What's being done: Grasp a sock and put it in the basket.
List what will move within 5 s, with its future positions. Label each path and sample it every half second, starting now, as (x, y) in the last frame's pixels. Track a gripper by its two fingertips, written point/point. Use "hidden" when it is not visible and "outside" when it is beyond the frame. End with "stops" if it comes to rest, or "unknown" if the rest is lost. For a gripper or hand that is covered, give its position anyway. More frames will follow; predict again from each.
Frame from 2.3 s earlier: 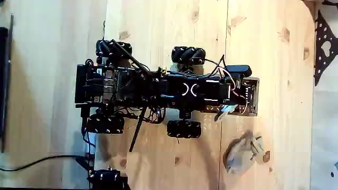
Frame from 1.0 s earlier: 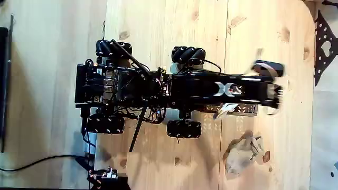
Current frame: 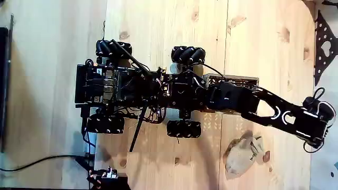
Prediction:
white-grey sock: (244, 154) (244, 154) (244, 154) (244, 154) (244, 154) (244, 154) (244, 154) (244, 154) (244, 155) (264, 157) (256, 145)
gripper: (303, 133)/(304, 134) (313, 156)/(314, 157) (301, 166)/(302, 167) (297, 170)/(298, 171) (266, 156)/(279, 167) (251, 150)/(266, 161) (252, 152)/(273, 165) (242, 147)/(263, 158) (246, 153)/(248, 154) (268, 153)/(269, 153) (266, 140)/(267, 141)

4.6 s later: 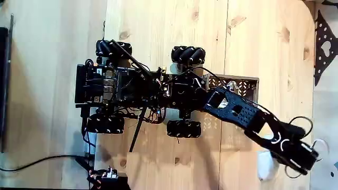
white-grey sock: (269, 158) (253, 142) (237, 126) (234, 112) (236, 108) (238, 107) stops
gripper: (274, 152)/(274, 152) (261, 136)/(261, 136) (242, 114)/(242, 114) (238, 104)/(238, 104) (244, 97)/(256, 99) (258, 99)/(279, 102) (275, 89)/(276, 89) (262, 104)/(262, 104) (262, 109)/(262, 109) (255, 102)/(256, 102) (249, 99)/(249, 99)

